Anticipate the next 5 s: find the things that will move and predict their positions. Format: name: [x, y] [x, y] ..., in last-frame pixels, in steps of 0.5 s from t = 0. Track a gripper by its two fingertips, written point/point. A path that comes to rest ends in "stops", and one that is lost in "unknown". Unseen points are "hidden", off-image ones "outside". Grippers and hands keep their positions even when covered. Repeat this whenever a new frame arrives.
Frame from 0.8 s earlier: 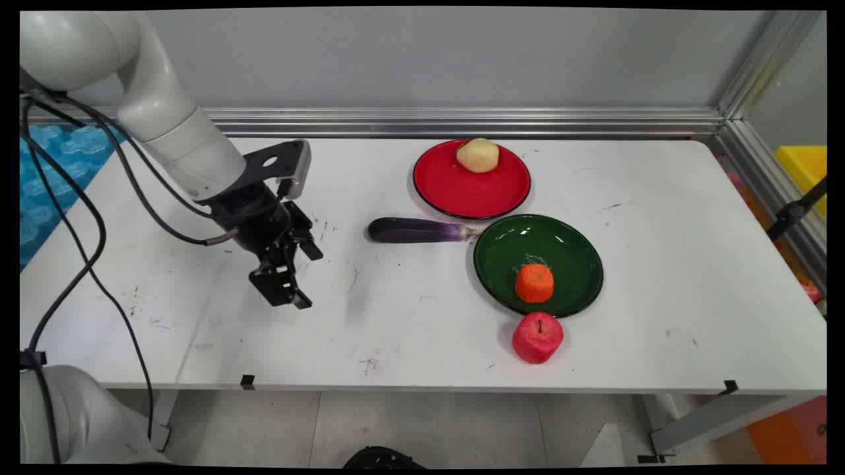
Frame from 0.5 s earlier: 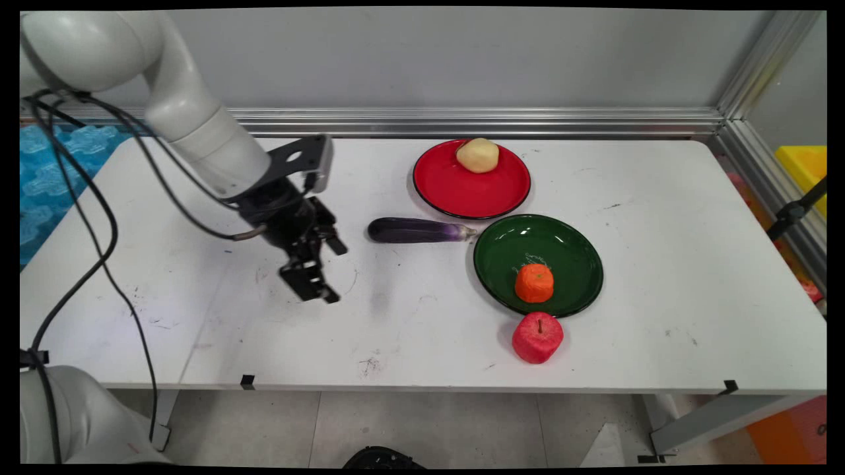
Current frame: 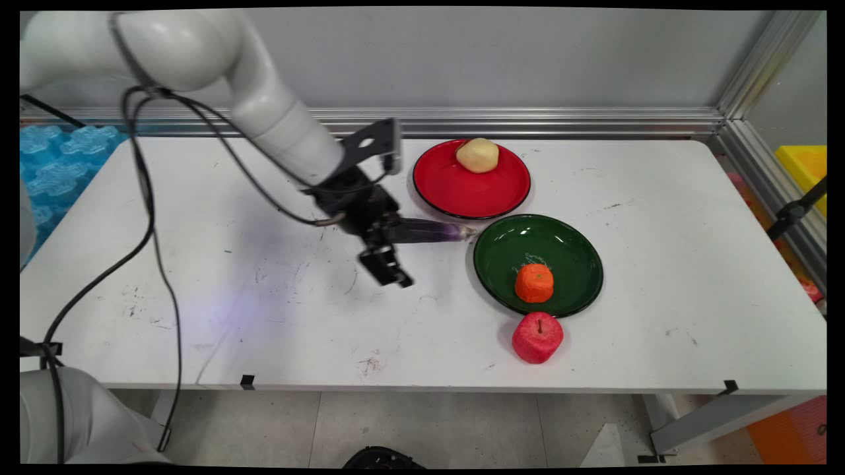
orange fruit: [535, 282] [535, 282] [535, 282] [535, 282] [535, 282] [540, 271] [536, 251] [508, 236] [462, 238] [427, 243] [417, 249]
black robot gripper: [408, 282]/[408, 237] [475, 274]/[470, 230] [518, 281]/[509, 235] [535, 291]/[526, 244] [541, 294]/[533, 259] [546, 282]/[539, 255] [542, 262]/[535, 238] [514, 247]/[508, 223] [467, 248]/[463, 225] [433, 253]/[430, 230] [424, 260]/[421, 236]

